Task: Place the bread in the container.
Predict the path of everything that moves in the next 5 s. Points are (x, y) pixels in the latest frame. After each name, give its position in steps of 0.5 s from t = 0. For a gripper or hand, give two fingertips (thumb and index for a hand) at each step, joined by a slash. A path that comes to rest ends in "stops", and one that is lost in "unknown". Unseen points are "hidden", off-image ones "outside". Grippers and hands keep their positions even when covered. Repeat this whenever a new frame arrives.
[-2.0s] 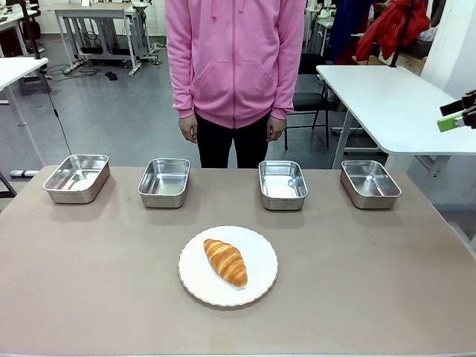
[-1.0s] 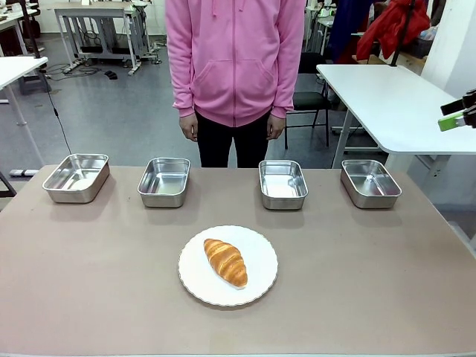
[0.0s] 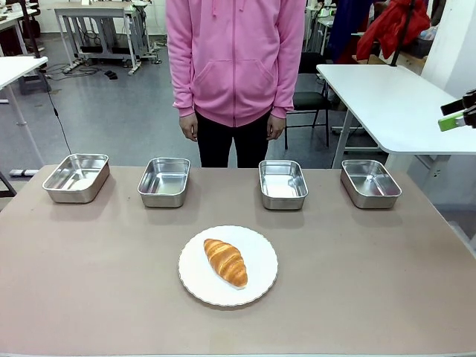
hand on the left: (196, 138)/(195, 141) (196, 138)/(195, 141) (195, 140)/(194, 145) (194, 143)/(193, 149) (179, 146)/(171, 156) (179, 152)/(172, 160) stops
hand on the right: (269, 136)/(268, 140) (269, 136)/(268, 140) (270, 136)/(269, 140) (271, 136)/(270, 140) (276, 137)/(275, 141) (288, 137)/(287, 142) (299, 138)/(297, 143) (299, 138)/(297, 143) (288, 137)/(286, 141) (273, 134)/(272, 138) (269, 133)/(269, 137)
robot's left gripper: outside outside outside outside outside outside outside outside outside (24, 57)/(20, 52) (170, 135)/(134, 133)

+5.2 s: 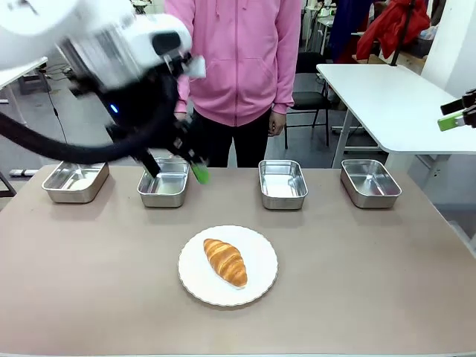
robot's left gripper: (202, 179)/(159, 175) (209, 191)/(166, 186) (237, 218)/(192, 216) (237, 249)/(192, 253) (240, 252)/(201, 265) (242, 252)/(203, 265) (243, 250)/(208, 265) (245, 260)/(210, 275) (239, 265)/(218, 275) (238, 263)/(222, 270) (238, 263)/(223, 270)

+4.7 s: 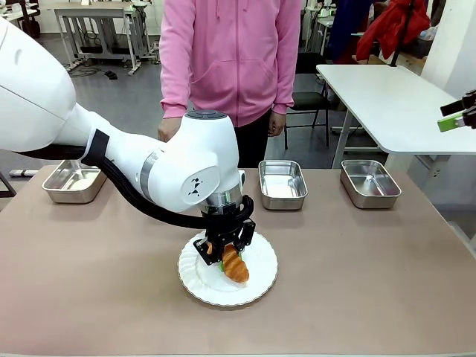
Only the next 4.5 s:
golden croissant: (230, 261) (228, 251) (196, 196) (186, 186) (177, 177) (167, 167) (169, 173) (171, 179) (173, 183) (173, 183)
hand on the left: (178, 150)/(172, 159) (178, 150)/(172, 159) outside outside outside (180, 150)/(173, 159) (179, 148)/(172, 158) (179, 147)/(172, 156) (182, 144)/(177, 151) (191, 136)/(189, 140)
robot's left gripper: (238, 263)/(223, 270) (237, 255)/(221, 262) (206, 199)/(190, 203) (180, 172)/(166, 175) (181, 175)/(162, 177) (182, 170)/(158, 172) (184, 166)/(155, 168) (184, 167)/(156, 168) (178, 156)/(149, 158) (136, 175)/(101, 176)

